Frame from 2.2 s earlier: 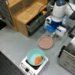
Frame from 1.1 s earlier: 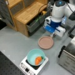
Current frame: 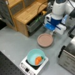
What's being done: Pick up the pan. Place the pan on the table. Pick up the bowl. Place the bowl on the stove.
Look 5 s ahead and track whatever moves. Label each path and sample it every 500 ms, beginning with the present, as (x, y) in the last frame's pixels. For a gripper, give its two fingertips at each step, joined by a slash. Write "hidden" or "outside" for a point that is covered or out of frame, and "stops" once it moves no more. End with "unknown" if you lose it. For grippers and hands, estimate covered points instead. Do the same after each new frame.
pink pan with white handle: (46, 39) (46, 37) (45, 36) (45, 34) (43, 31) (37, 32) (30, 32) (23, 33) (21, 37) (18, 41) (15, 44)
robot gripper: (54, 34)/(52, 32) (54, 31)/(52, 29) (54, 29)/(51, 28) (54, 27)/(52, 26) (52, 23)/(50, 22) (46, 24)/(43, 22) (39, 24)/(37, 23) (32, 25)/(30, 24) (29, 29)/(27, 28) (27, 33)/(25, 31) (24, 37)/(22, 35)

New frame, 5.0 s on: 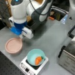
pink pan with white handle: (15, 44) (16, 47) (17, 49) (17, 49) (18, 48) (18, 48) stops
robot gripper: (24, 37)/(22, 35) (24, 39)/(23, 37) (25, 41)/(23, 40) (25, 42)/(24, 40) (26, 42)/(24, 40) (26, 42)/(24, 40) (28, 43)/(23, 38) (29, 43)/(22, 37) (30, 41)/(23, 36) (30, 40)/(23, 35) (31, 39)/(24, 33)

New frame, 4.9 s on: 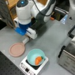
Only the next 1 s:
robot gripper: (31, 39)/(24, 34) (31, 38)/(24, 32) (35, 36)/(26, 30)

